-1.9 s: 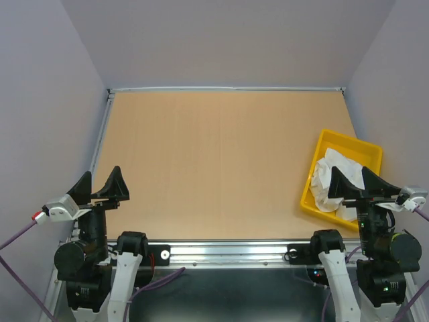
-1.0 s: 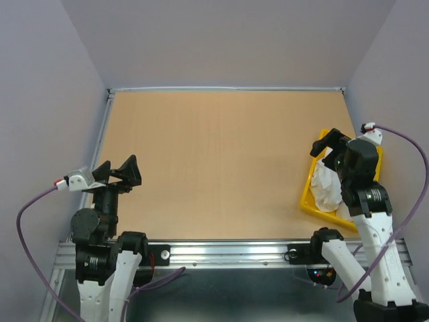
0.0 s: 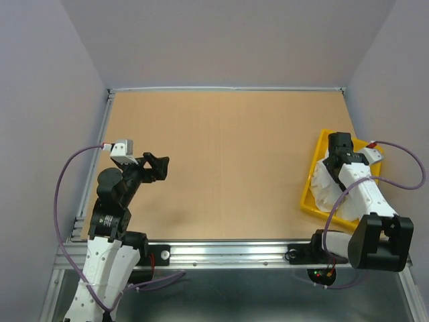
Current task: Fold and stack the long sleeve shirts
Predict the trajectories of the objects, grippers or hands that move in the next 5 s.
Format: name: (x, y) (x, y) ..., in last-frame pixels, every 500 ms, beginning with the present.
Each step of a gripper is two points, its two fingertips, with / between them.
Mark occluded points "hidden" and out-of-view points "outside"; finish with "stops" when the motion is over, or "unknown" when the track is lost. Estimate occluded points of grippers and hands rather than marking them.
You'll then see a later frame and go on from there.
white long sleeve shirt: (339, 184) (340, 187) (359, 88) (269, 95) (242, 140) (240, 146) (237, 151) (230, 161) (230, 161) (229, 154) (228, 146)
robot's left gripper: (147, 158)/(168, 157) (149, 156)/(170, 158) (150, 156)/(171, 158) (149, 155)/(170, 157) (150, 155)/(171, 157) (174, 162)/(192, 159) (176, 161)/(194, 154) (170, 155)/(187, 147) (179, 159)/(196, 151) (183, 164)/(200, 156) (192, 162)/(197, 159)
robot's right gripper: (337, 169)/(350, 188) (340, 188)/(340, 188) (365, 97)/(365, 97) (261, 92)/(267, 92) (266, 148)/(281, 149) (253, 159)/(266, 158) (230, 177)/(240, 173) (213, 208)/(222, 200) (241, 163)/(258, 161) (244, 172)/(257, 176) (240, 175)/(241, 176)

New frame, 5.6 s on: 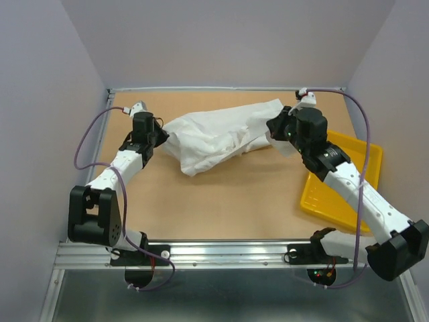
white long sleeve shirt: (226, 135) (214, 149) (210, 134) (210, 132) (202, 161) (201, 164) (201, 164) (204, 164) (209, 164) stops
robot's left gripper: (166, 133)/(166, 133) (156, 151)/(156, 151) (133, 111)/(133, 111) (129, 137)/(137, 134) (135, 149)/(153, 141) (146, 172)/(162, 163) (149, 173)/(165, 166) (149, 170)/(166, 163) (147, 160)/(164, 152) (141, 184)/(156, 172) (137, 185)/(146, 172)
robot's right gripper: (268, 121)/(268, 121) (274, 167)/(274, 167) (286, 113)/(286, 113) (266, 156)/(268, 155) (259, 180)/(268, 179) (233, 133)/(243, 135) (222, 120)/(232, 124) (248, 138)/(248, 138) (274, 176)/(275, 176) (264, 162)/(272, 165) (253, 168)/(261, 168)

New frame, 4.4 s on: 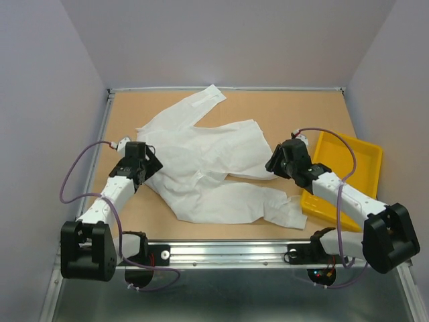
white long sleeve shirt: (209, 164) (209, 164) (209, 164) (209, 164) (208, 162) (204, 163) (203, 164) (203, 164) (204, 170) (205, 175) (206, 180)
robot's left gripper: (141, 178)/(157, 166) (138, 187)/(148, 173) (137, 185)/(143, 175) (140, 179)/(146, 169) (138, 170)/(138, 170) (118, 163)/(118, 163) (122, 152)/(140, 142) (159, 162)/(177, 156) (162, 160)/(180, 154) (173, 162)/(190, 158) (187, 191)/(203, 189)
robot's right gripper: (267, 165)/(275, 168) (254, 166)/(262, 167) (249, 161)/(257, 162) (246, 160)/(254, 161) (251, 161)/(257, 163) (268, 161)/(275, 165) (243, 167)/(251, 164) (223, 204)/(230, 198) (218, 231)/(223, 223) (219, 181)/(227, 174) (243, 158)/(252, 156)

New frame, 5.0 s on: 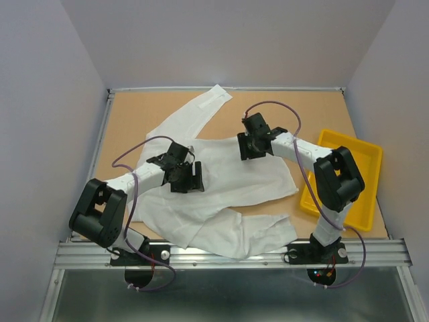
white long sleeve shirt: (206, 180) (207, 181) (207, 181) (207, 181) (208, 179) (210, 177) (210, 176) (210, 176) (207, 172) (204, 161) (204, 160)
robot's left gripper: (187, 191)/(203, 189) (188, 154)/(206, 155) (214, 139)/(228, 149) (225, 138)/(234, 148) (232, 141)/(232, 141) (222, 119)/(230, 125) (194, 114)/(214, 117) (157, 171)/(176, 167) (146, 162)/(162, 155) (144, 142)/(161, 136) (133, 147)/(151, 136)
robot's right gripper: (243, 158)/(252, 156) (256, 186)/(266, 186) (255, 179)/(269, 180) (256, 182)/(269, 185) (259, 189)/(272, 192) (259, 189)/(271, 193) (253, 171)/(268, 173) (257, 168)/(269, 169) (259, 169)/(271, 170) (260, 155)/(273, 157) (267, 152)/(281, 154)

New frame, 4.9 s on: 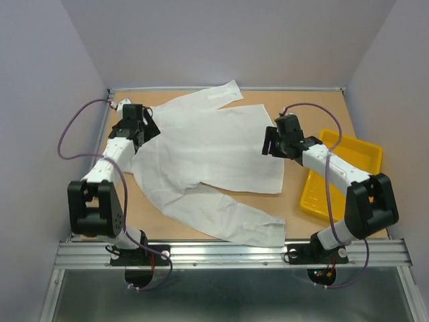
robot's left gripper: (136, 143)/(153, 133) (139, 188)/(153, 175) (138, 191)/(149, 180) (134, 173)/(145, 165) (129, 174)/(143, 163) (137, 187)/(149, 178) (139, 185)/(147, 179) (140, 181)/(149, 174) (146, 176)/(146, 176) (145, 179)/(145, 179) (143, 179)/(143, 179)
robot's right gripper: (264, 150)/(278, 152) (268, 169)/(282, 171) (267, 178)/(280, 181) (264, 173)/(277, 176) (264, 165)/(278, 168) (267, 166)/(281, 169) (267, 167)/(280, 170) (267, 167)/(280, 170) (267, 168)/(281, 171) (267, 173)/(281, 177) (269, 177)/(281, 181)

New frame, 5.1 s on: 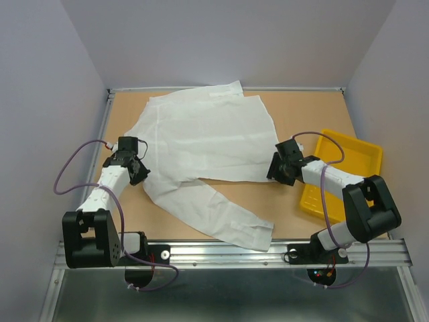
robot's left gripper: (143, 179)/(143, 179) (139, 178)/(139, 178) (137, 177)/(137, 177) (138, 173)/(138, 173) (140, 171)/(140, 171) (135, 171)/(143, 166) (127, 160)/(144, 148) (134, 162)/(146, 153) (137, 165)/(145, 160) (131, 172)/(143, 163) (123, 158)/(141, 145)
robot's right gripper: (270, 177)/(281, 181) (278, 176)/(278, 176) (276, 161)/(276, 161) (273, 156)/(273, 156) (271, 152)/(272, 152) (273, 151)/(282, 153) (272, 137)/(283, 141) (266, 148)/(269, 149) (268, 156)/(271, 157) (272, 160)/(276, 161) (241, 183)/(249, 180)

